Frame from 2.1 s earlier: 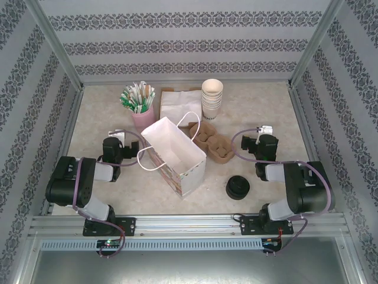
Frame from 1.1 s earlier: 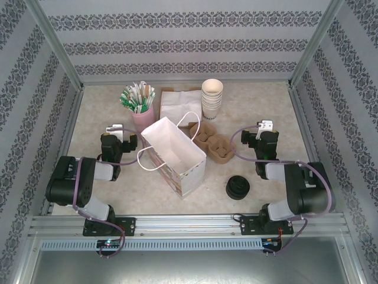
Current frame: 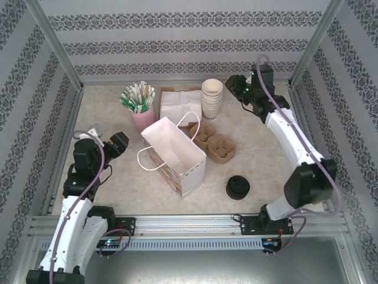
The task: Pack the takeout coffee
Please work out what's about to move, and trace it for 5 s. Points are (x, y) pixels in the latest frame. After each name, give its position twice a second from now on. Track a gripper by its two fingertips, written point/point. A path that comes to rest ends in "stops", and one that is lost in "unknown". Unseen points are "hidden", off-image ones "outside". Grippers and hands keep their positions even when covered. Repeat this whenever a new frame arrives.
paper coffee cup: (212, 92) (211, 92) (211, 92) (210, 92) (211, 92) (215, 90) (222, 86) (230, 81) (236, 107) (226, 165) (210, 179)
robot's left gripper: (115, 141)/(125, 135) (117, 150)/(126, 143) (117, 150)/(125, 143) (116, 149)/(125, 143) (115, 149)/(124, 142) (114, 149)/(123, 143) (114, 148)/(122, 142) (114, 148)/(122, 142) (118, 151)/(125, 145) (120, 155)/(127, 149) (120, 158)/(127, 151)
robot's right gripper: (228, 82)/(233, 87) (222, 86)/(225, 89) (221, 86)/(224, 89) (221, 85)/(223, 87) (221, 85)/(225, 87) (221, 88)/(224, 90) (223, 87)/(224, 87) (229, 71)/(229, 71) (256, 103)/(256, 104) (236, 169)/(236, 169) (218, 175)/(219, 175)

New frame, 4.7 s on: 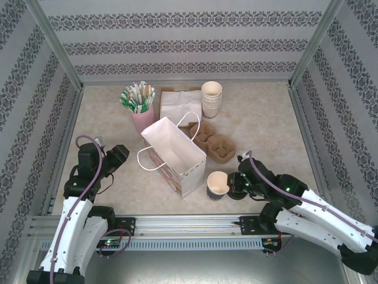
paper coffee cup: (217, 186) (206, 175) (211, 175) stops
black cup lid: (239, 186) (239, 186) (239, 186) (239, 186) (239, 186) (238, 186) (238, 186) (238, 184) (232, 175) (223, 171) (216, 172)
robot's right gripper: (229, 179)/(229, 179) (217, 170)/(217, 170) (223, 169)/(223, 169) (223, 172)/(231, 173) (233, 172)/(251, 175) (231, 180)/(248, 183) (231, 181)/(247, 184) (233, 180)/(248, 182) (230, 166)/(246, 168) (212, 168)/(227, 167) (209, 169)/(224, 167)

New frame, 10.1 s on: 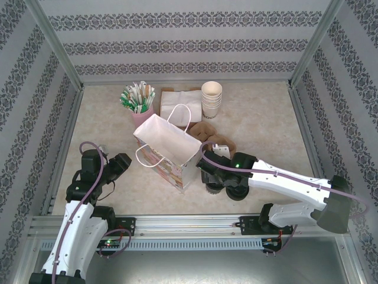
robot's right gripper: (207, 174)/(226, 173) (207, 172)/(225, 168) (216, 178)/(225, 162) (214, 187)/(220, 168) (214, 187)/(219, 169) (213, 186)/(217, 170) (213, 186)/(216, 171) (213, 185)/(218, 168) (214, 181)/(220, 164) (216, 159)/(225, 147) (215, 136)/(224, 133)

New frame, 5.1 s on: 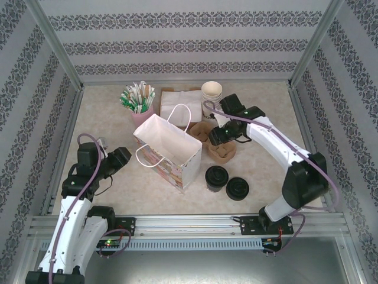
brown pulp cup carrier: (213, 142) (213, 142) (213, 142) (213, 141) (213, 140) (213, 140) (216, 137) (223, 130) (229, 116) (204, 109) (170, 119)
robot's left gripper: (121, 159)/(129, 153) (121, 160)/(129, 154) (120, 160)/(129, 154) (120, 160)/(128, 154) (120, 160)/(128, 154) (120, 160)/(128, 153) (120, 160)/(128, 153) (119, 156)/(127, 150) (122, 150)/(130, 143) (127, 144)/(135, 138) (123, 141)/(131, 135)
robot's right gripper: (213, 140)/(222, 137) (208, 143)/(216, 139) (208, 144)/(217, 139) (210, 142)/(218, 137) (209, 141)/(218, 136) (209, 142)/(217, 137) (210, 140)/(216, 136) (214, 132)/(221, 129) (231, 118)/(239, 115) (209, 108)/(218, 103) (166, 123)/(175, 118)

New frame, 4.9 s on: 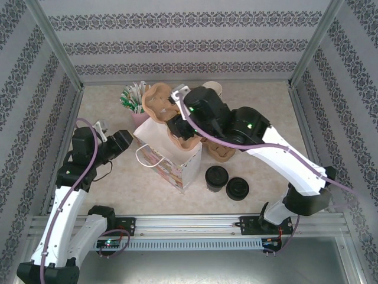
brown pulp cup carrier: (172, 117) (161, 127) (168, 138) (168, 139) (165, 133) (167, 139) (169, 143) (170, 143) (172, 143) (175, 146) (176, 148)
paper bag with handles: (169, 152) (169, 152) (171, 153) (171, 153) (169, 152) (171, 153) (172, 154) (173, 155) (174, 155) (176, 157) (177, 157)
robot's left gripper: (124, 141)/(132, 135) (121, 140)/(129, 134) (121, 140)/(130, 134) (121, 139)/(130, 134) (122, 139)/(130, 134) (122, 139)/(130, 134) (122, 139)/(131, 134) (124, 139)/(133, 133) (131, 136)/(140, 130) (138, 138)/(146, 133) (138, 138)/(147, 134)
robot's right gripper: (171, 121)/(179, 115) (159, 130)/(167, 125) (164, 141)/(172, 136) (165, 142)/(172, 137) (162, 134)/(170, 129) (164, 139)/(171, 134) (167, 145)/(174, 139) (167, 146)/(174, 141) (169, 145)/(176, 140) (171, 150)/(178, 145) (173, 152)/(180, 147)

